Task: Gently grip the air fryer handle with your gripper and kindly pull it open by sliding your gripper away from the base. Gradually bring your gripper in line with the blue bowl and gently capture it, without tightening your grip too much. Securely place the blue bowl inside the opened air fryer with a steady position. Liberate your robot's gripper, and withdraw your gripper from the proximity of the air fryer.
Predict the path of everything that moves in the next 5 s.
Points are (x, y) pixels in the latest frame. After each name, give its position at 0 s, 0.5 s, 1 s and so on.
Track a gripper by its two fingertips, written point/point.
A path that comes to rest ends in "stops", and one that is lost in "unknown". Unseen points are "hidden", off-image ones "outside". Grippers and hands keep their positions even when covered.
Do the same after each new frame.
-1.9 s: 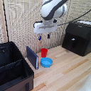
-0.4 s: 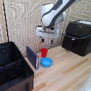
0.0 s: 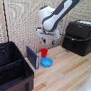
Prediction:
black air fryer basket: (78, 44) (78, 44) (78, 44) (78, 44) (78, 44) (78, 44) (78, 44) (78, 44) (78, 44) (77, 44) (75, 45)
gripper: (53, 43)/(46, 42) (57, 43)/(50, 42) (62, 43)/(55, 42) (67, 43)/(61, 41) (71, 44)/(66, 41) (74, 43)/(69, 41) (78, 44)/(71, 42) (77, 44)/(72, 43) (75, 45)/(72, 44) (74, 46)/(71, 45) (71, 46)/(68, 45)

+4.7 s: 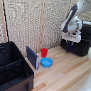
black air fryer basket: (76, 44) (74, 46) (72, 47) (71, 48) (70, 48) stops
gripper: (73, 46)/(70, 45) (70, 46)/(67, 45) (68, 48)/(65, 47) (64, 51)/(61, 50) (64, 50)/(60, 49) (65, 44)/(58, 42) (64, 41)/(57, 39) (64, 44)/(55, 43) (62, 50)/(53, 49) (58, 56)/(50, 56) (58, 61)/(49, 62)

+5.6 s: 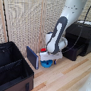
blue bowl: (46, 62) (46, 63) (45, 58) (44, 45) (47, 40) (51, 37) (56, 33) (62, 34) (66, 37) (66, 43) (66, 46)
gripper: (56, 63)/(48, 65) (54, 64)/(52, 65) (52, 57)/(52, 57) (50, 45)/(50, 45) (50, 38)/(50, 38) (56, 35)/(56, 35) (61, 35)/(61, 35) (67, 35)/(67, 35) (72, 39)/(72, 39) (73, 45)/(72, 45) (74, 47)/(72, 46)

